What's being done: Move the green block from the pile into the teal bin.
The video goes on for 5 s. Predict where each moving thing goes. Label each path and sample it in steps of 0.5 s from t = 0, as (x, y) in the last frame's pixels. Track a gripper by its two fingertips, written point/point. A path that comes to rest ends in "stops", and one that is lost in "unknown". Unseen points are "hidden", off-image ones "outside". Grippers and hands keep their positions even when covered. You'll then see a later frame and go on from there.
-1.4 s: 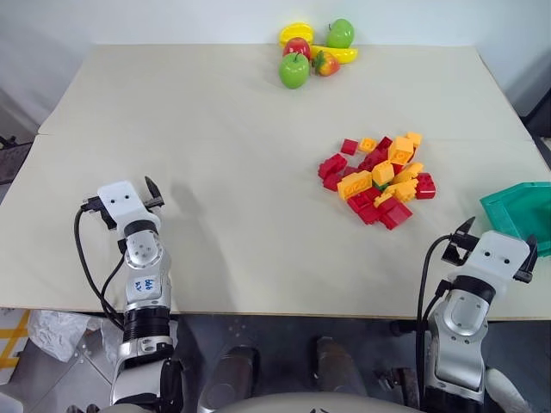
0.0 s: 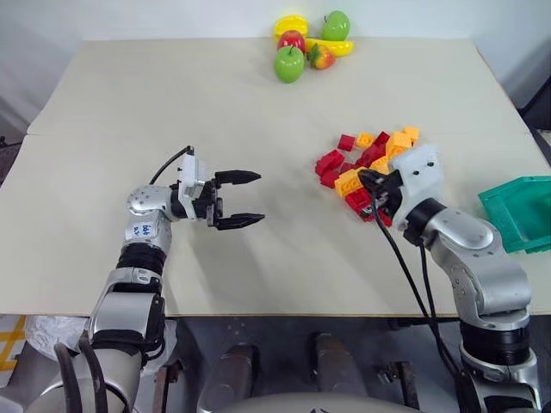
green block: hidden hidden (381, 174) hidden hidden (377, 173) (380, 174) (375, 172) (402, 174) (474, 181) (546, 188)
long yellow block: (351, 182) (353, 181) (354, 182) (338, 186) (327, 195) (341, 198) (349, 200) (344, 199) (344, 200) (346, 199) (349, 199)
tall yellow block: (398, 145) hidden hidden hidden (430, 151) (433, 152) hidden hidden hidden hidden (441, 151)
small yellow block: (381, 168) hidden (392, 160) hidden hidden (390, 161) (393, 162) (388, 156) (389, 154) (395, 155) (401, 156)
left gripper: (262, 176)/(265, 216) (263, 176)/(267, 216) (264, 175)/(269, 216) (266, 173)/(272, 213) (266, 173)/(274, 212) (265, 175)/(271, 214) (263, 175)/(269, 214) (265, 173)/(271, 214) (277, 173)/(282, 215) (305, 171)/(310, 214) (333, 170)/(338, 213)
right gripper: (358, 173)/(383, 165) (365, 170)/(386, 159) (382, 172)/(400, 158) (359, 178)/(378, 162) (341, 181)/(363, 164) (391, 199)/(419, 170) (385, 183)/(416, 157) (364, 182)/(385, 154) (388, 183)/(402, 159) (461, 190)/(476, 169) (535, 196)/(549, 178)

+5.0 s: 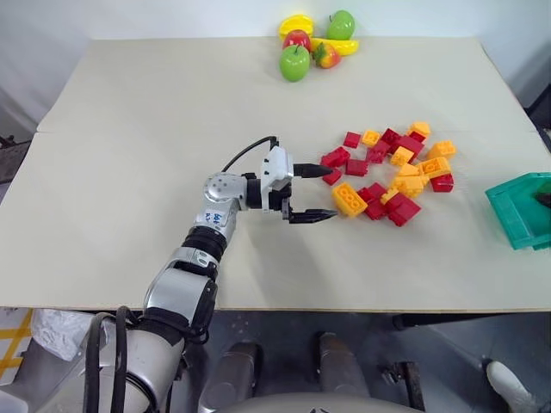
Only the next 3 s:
green block: (546, 188) (508, 196) (466, 209) (473, 204) (483, 197) (532, 202) hidden
left gripper: (333, 170)/(338, 213) (320, 165)/(327, 205) (302, 159)/(311, 197) (304, 164)/(311, 203) (307, 167)/(313, 206) (326, 167)/(330, 210) (288, 154)/(299, 188)
right gripper: (535, 196)/(549, 178) (496, 205)/(524, 184) (459, 222)/(497, 194) (462, 212)/(497, 192) (465, 198)/(494, 184) outside (466, 219)/(498, 189)

